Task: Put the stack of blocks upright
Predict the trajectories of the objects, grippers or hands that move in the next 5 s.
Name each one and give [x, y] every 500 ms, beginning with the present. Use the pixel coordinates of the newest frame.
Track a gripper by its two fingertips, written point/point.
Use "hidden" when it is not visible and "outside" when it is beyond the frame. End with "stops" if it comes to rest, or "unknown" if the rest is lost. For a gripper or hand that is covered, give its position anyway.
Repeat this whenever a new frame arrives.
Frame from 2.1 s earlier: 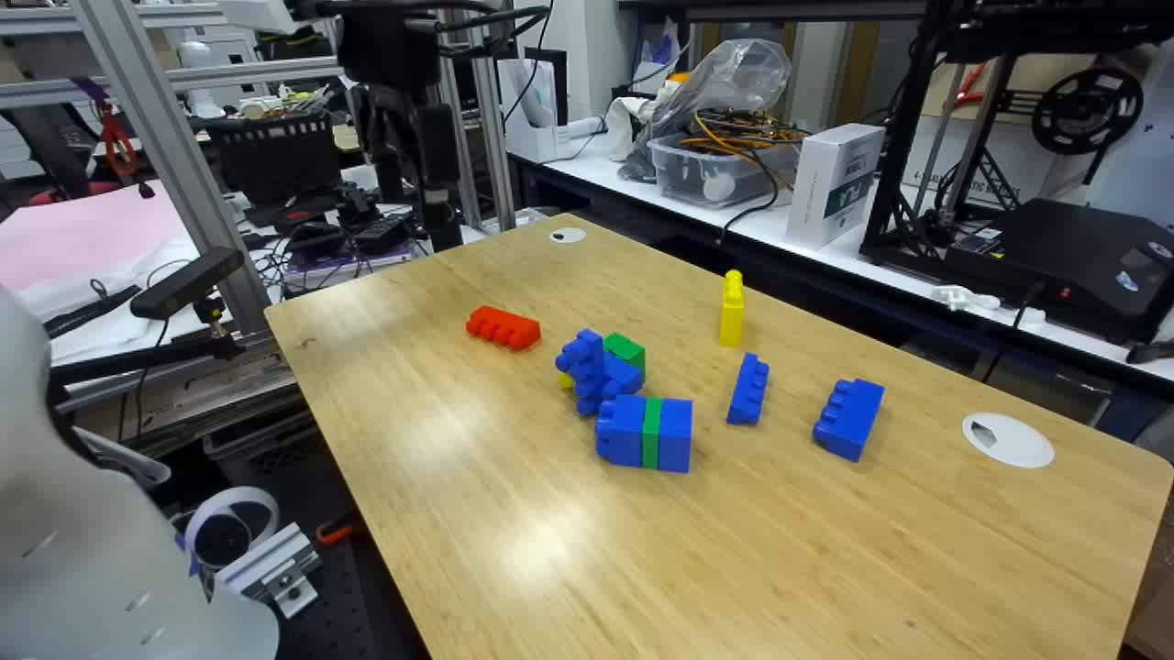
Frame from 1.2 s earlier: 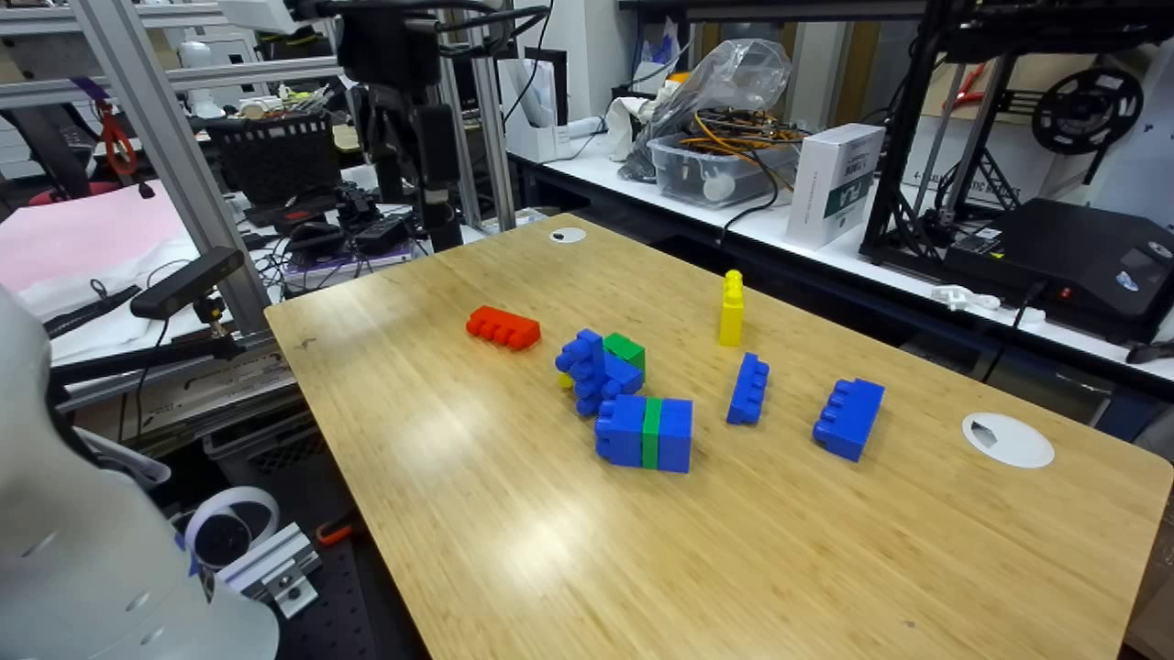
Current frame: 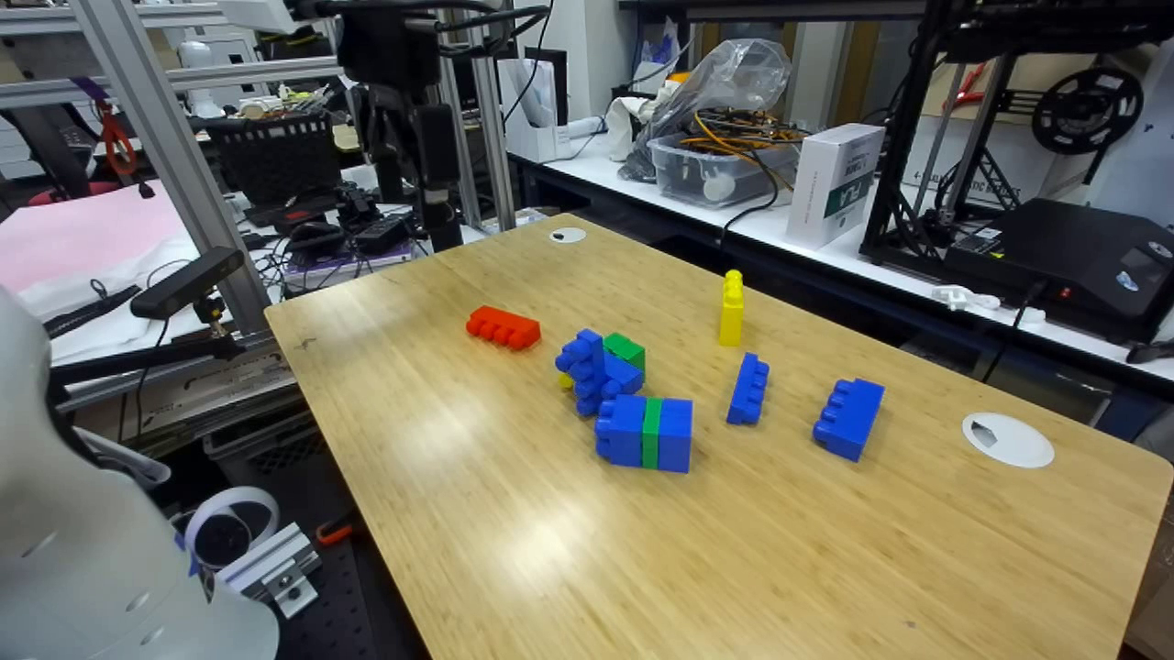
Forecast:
gripper: [438, 226]/[397, 203] [438, 226]/[397, 203] [438, 226]/[397, 203] [461, 237]/[418, 211] [488, 255]/[446, 224] [492, 259]/[434, 240] [542, 270]/[478, 262] [590, 287]/[530, 289] [589, 284]/[529, 286] [591, 305]/[540, 313] [589, 331]/[550, 344]

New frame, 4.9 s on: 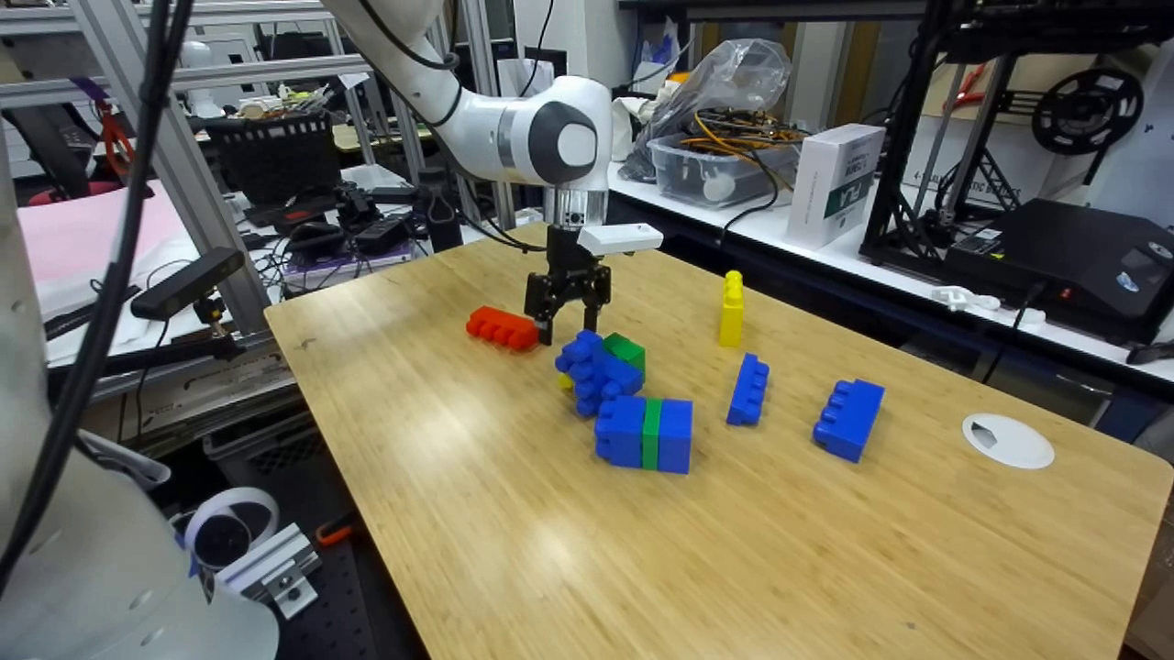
blue, yellow and green block stack: [604, 370] [604, 370] [603, 370] [597, 366] [566, 352] [528, 343] [518, 363] [515, 374] [516, 376] [516, 382] [516, 385]
long blue block: [589, 372] [589, 372] [589, 372] [585, 367] [557, 346] [522, 325] [519, 335] [523, 345] [528, 349] [531, 357] [533, 360]
gripper: [588, 331]/[548, 343] [593, 334]/[559, 349] [586, 349]/[551, 365] [577, 349]/[552, 360] [546, 320]/[518, 326] [514, 314]/[481, 308] [501, 338]/[473, 321] [499, 351]/[478, 329] [499, 349]/[482, 328] [497, 359]/[483, 339] [496, 362]/[484, 342]

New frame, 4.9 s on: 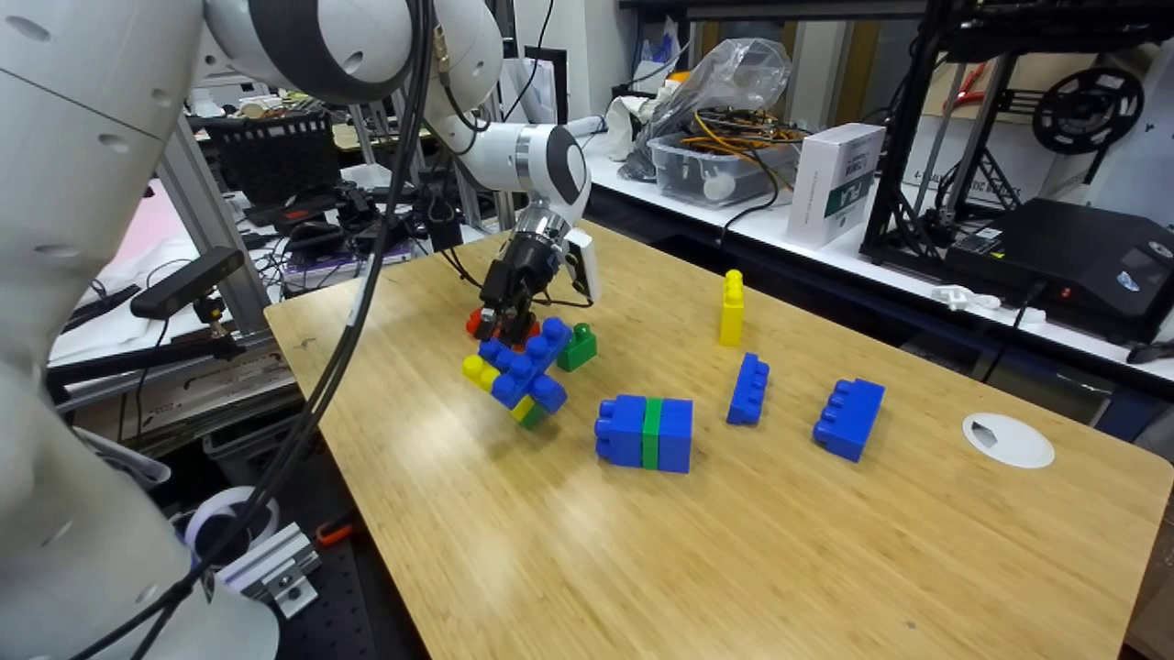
blue, yellow and green block stack: [516, 385] [517, 387] [543, 383] [554, 381] stops
long blue block: [532, 361] [535, 356] [581, 376] [600, 385] stops
gripper: [496, 362]/[484, 342] [497, 362]/[481, 338] [497, 361]/[479, 331] [496, 360]/[478, 331] [517, 335]/[496, 318] [533, 289]/[506, 286] [544, 286]/[505, 289] [544, 286]/[505, 289] [544, 286]/[505, 289] [560, 272]/[514, 272] [607, 286]/[554, 283]

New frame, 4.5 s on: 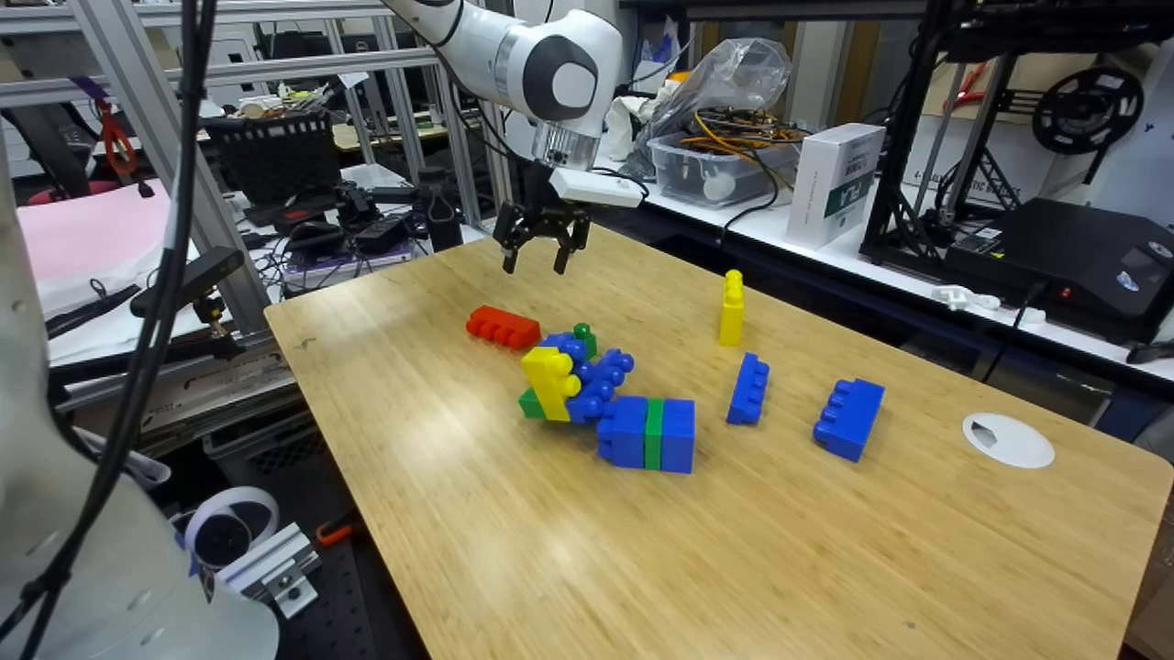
gripper: [558, 272]/[512, 273] [605, 284]/[553, 282] [620, 307]/[564, 301] [626, 327]/[569, 320] [626, 348]/[568, 339] [627, 362]/[569, 352] [633, 358]/[574, 351] [640, 354]/[579, 349] [636, 379]/[578, 370] [620, 384]/[585, 378] [610, 374]/[584, 372]

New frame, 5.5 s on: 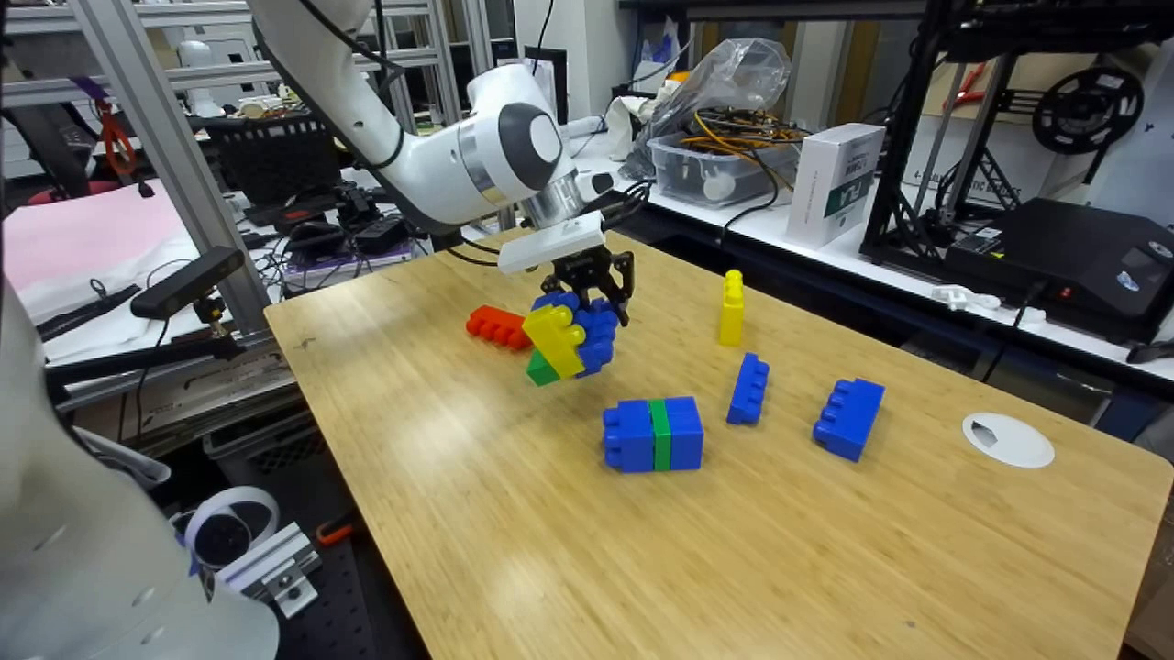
blue, yellow and green block stack: [556, 341] [554, 349] [552, 357] [557, 365] [563, 377] stops
long blue block: [596, 337] [593, 348] [591, 358] [597, 363] [609, 351] [612, 346] [579, 338] [548, 323] [559, 277] [603, 275] [621, 290]
gripper: [623, 322]/[598, 329] [602, 343]/[578, 347] [597, 362]/[573, 363] [628, 353]/[604, 359] [644, 329]/[623, 339] [644, 329]/[624, 339] [608, 314]/[586, 322] [560, 313]/[538, 319] [566, 270]/[543, 272] [600, 271]/[576, 271] [635, 288]/[613, 289]

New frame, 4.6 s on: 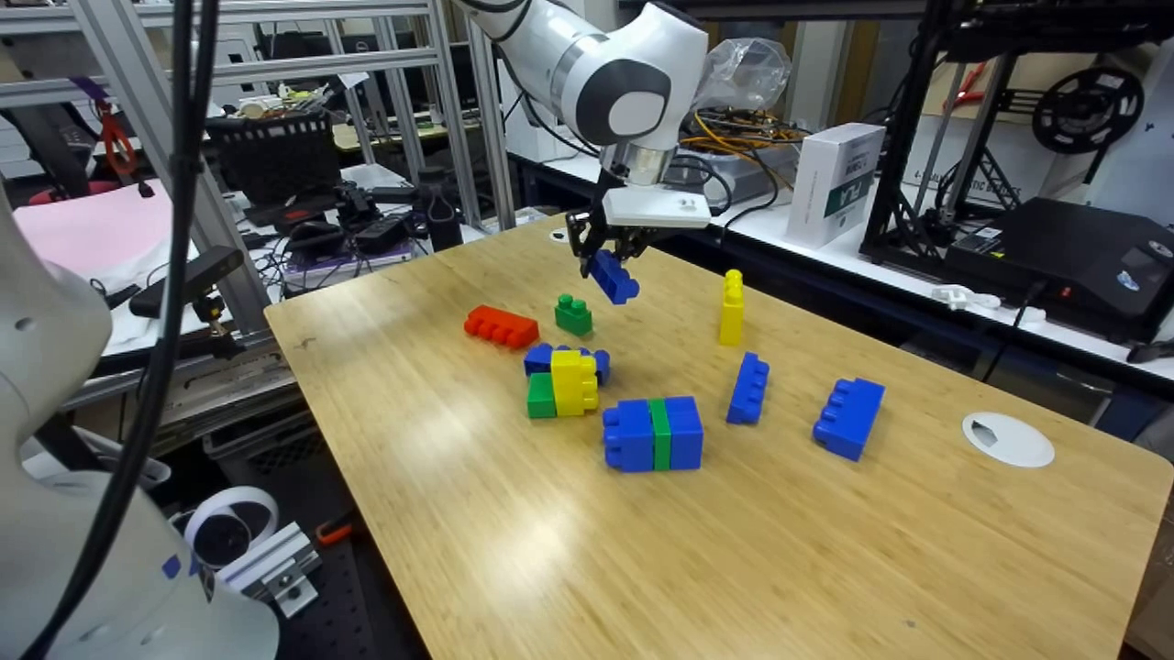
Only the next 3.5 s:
long blue block: [613, 277] [623, 293] [634, 309] [644, 325] [643, 338] [642, 348] stops
gripper: [609, 275]/[586, 276] [636, 292]/[615, 293] [634, 313]/[614, 314] [638, 323]/[618, 326] [636, 334]/[614, 339] [639, 312]/[597, 322] [612, 251]/[561, 261] [592, 238]/[531, 242]

